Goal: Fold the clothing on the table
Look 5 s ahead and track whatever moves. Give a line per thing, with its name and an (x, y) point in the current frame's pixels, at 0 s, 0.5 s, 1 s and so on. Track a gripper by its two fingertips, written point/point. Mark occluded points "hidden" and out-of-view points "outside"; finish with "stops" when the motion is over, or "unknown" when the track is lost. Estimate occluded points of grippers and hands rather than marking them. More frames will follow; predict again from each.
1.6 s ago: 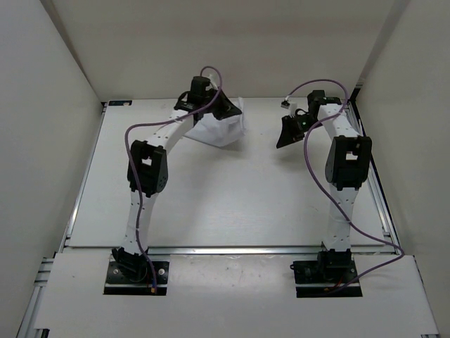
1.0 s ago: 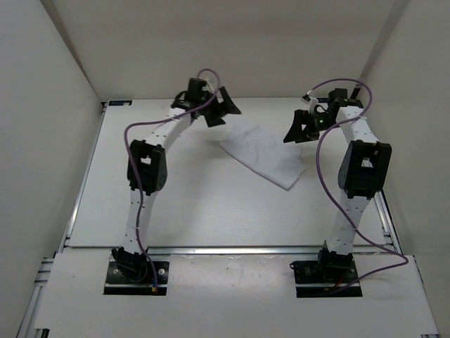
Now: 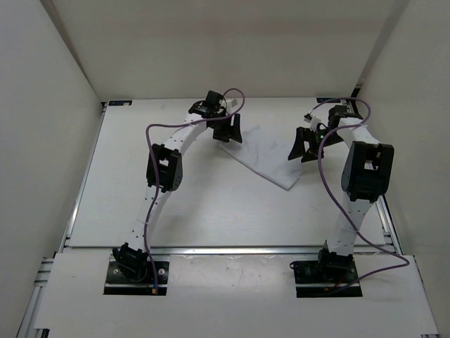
white cloth garment: (264, 155) (265, 164) (266, 169) (266, 169) (266, 169) (266, 169) (266, 169) (263, 170) (261, 172) (258, 173) (256, 172)
robot's left gripper: (230, 142)/(242, 142) (237, 160)/(237, 160) (224, 174)/(241, 179) (224, 147)/(243, 146) (239, 142)/(257, 142) (238, 149)/(252, 149) (247, 148)/(247, 148) (248, 148)/(248, 148) (235, 163)/(235, 163) (219, 167)/(219, 167) (214, 166)/(214, 166)
robot's right gripper: (288, 159)/(301, 161) (289, 157)/(302, 159) (292, 157)/(305, 160) (296, 161)/(309, 166) (298, 165)/(312, 172) (300, 164)/(313, 171) (305, 167)/(305, 167) (308, 158)/(308, 158) (304, 149)/(304, 149) (296, 152)/(296, 152) (289, 151)/(289, 151)

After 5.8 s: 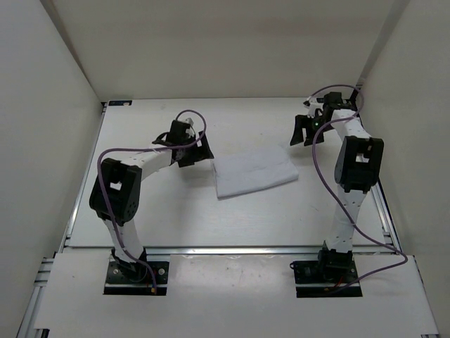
white cloth garment: (253, 171) (253, 171) (252, 171) (257, 172) (261, 170) (257, 168) (250, 171) (253, 169) (255, 166) (258, 164) (260, 166)
robot's left gripper: (195, 162)/(213, 157) (234, 155)/(251, 153) (243, 155)/(260, 153) (242, 167)/(259, 165) (221, 180)/(239, 178) (214, 185)/(232, 182) (222, 159)/(236, 153) (248, 175)/(248, 175) (262, 171)/(262, 171) (259, 169)/(259, 169) (265, 171)/(265, 171)
robot's right gripper: (291, 144)/(304, 145) (290, 160)/(302, 163) (283, 168)/(285, 168) (286, 161)/(286, 161) (291, 150)/(291, 150) (267, 153)/(267, 153) (268, 158)/(268, 158) (271, 155)/(271, 155) (271, 151)/(271, 151) (273, 149)/(273, 149) (271, 157)/(271, 157)

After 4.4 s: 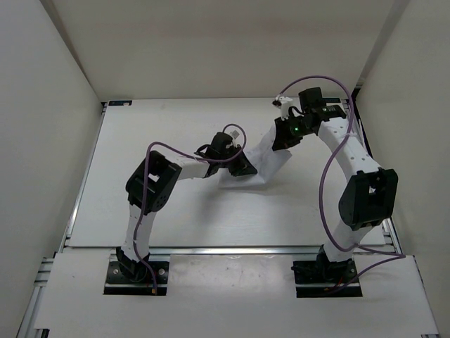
white cloth garment: (257, 164) (261, 165) (259, 168) (260, 171) (262, 175) (264, 178) (269, 180) stops
robot's left gripper: (257, 171)/(257, 171) (263, 172)/(263, 172) (254, 157)/(254, 157) (222, 161)/(222, 161) (230, 165)/(230, 165) (245, 179)/(245, 179) (248, 178)/(248, 178) (245, 179)/(245, 179) (245, 180)/(245, 180) (251, 185)/(251, 185) (254, 188)/(254, 188)
robot's right gripper: (273, 148)/(273, 148) (272, 155)/(272, 155) (274, 156)/(274, 156) (272, 155)/(272, 155) (269, 156)/(269, 156) (261, 164)/(261, 164) (247, 170)/(256, 162) (275, 190)/(275, 190) (278, 178)/(278, 178) (262, 192)/(262, 192) (249, 200)/(249, 200)

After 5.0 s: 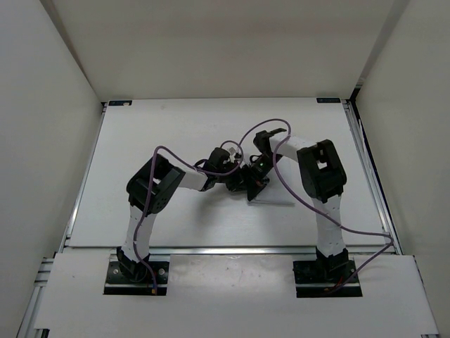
white cloth garment: (271, 182) (273, 183) (273, 183) (273, 184) (274, 187) (279, 192) (290, 192) (292, 192) (288, 190) (283, 189) (284, 192)
robot's left gripper: (254, 188)/(254, 188) (252, 188)/(252, 188) (252, 163)/(252, 163) (260, 159)/(260, 159) (261, 158)/(261, 158) (256, 175)/(256, 175) (256, 174)/(256, 174) (280, 189)/(280, 189) (282, 193)/(282, 193) (282, 205)/(282, 205) (284, 200)/(284, 200)
robot's right gripper: (248, 200)/(248, 200) (262, 183)/(268, 179) (270, 192)/(277, 185) (275, 191)/(275, 191) (284, 169)/(284, 169) (307, 179)/(307, 179) (324, 193)/(324, 193) (306, 180)/(306, 180) (300, 179)/(300, 179) (297, 178)/(297, 178) (284, 187)/(284, 187)

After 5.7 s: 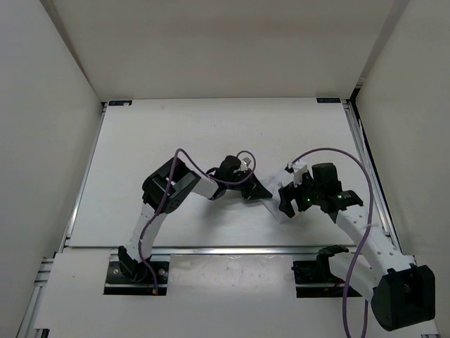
robot's left gripper: (272, 195)/(272, 195) (274, 167)/(274, 167) (281, 165)/(281, 165) (284, 159)/(284, 159) (281, 177)/(281, 177) (279, 179)/(282, 176) (268, 184)/(281, 186) (267, 185)/(279, 189) (271, 176)/(281, 183) (281, 173)/(290, 181) (282, 178)/(290, 185)
robot's right gripper: (280, 207)/(296, 195) (297, 182)/(297, 182) (296, 168)/(303, 169) (301, 177)/(301, 177) (292, 178)/(292, 178) (289, 180)/(289, 180) (288, 180)/(288, 180) stops

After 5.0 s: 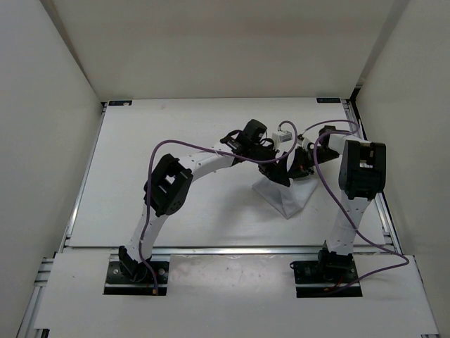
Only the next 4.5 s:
white cloth garment: (286, 190) (286, 190) (286, 190) (282, 189) (277, 188) (273, 186) (270, 193) (267, 209) (262, 225) (262, 225)
robot's left gripper: (282, 177)/(290, 185) (286, 182)/(293, 187) (288, 186)/(292, 188) (278, 194)/(278, 194) (254, 176)/(254, 176) (258, 173)/(258, 173) (261, 197)/(261, 197) (263, 245)/(263, 245) (255, 241)/(260, 257) (237, 197)/(237, 197)
robot's right gripper: (286, 178)/(286, 178) (286, 179)/(286, 179) (286, 179)/(286, 179) (285, 180)/(285, 180) (283, 180)/(283, 180) (284, 165)/(293, 168) (286, 164)/(294, 165) (285, 202)/(295, 198) (286, 212)/(298, 204) (292, 201)/(305, 195)

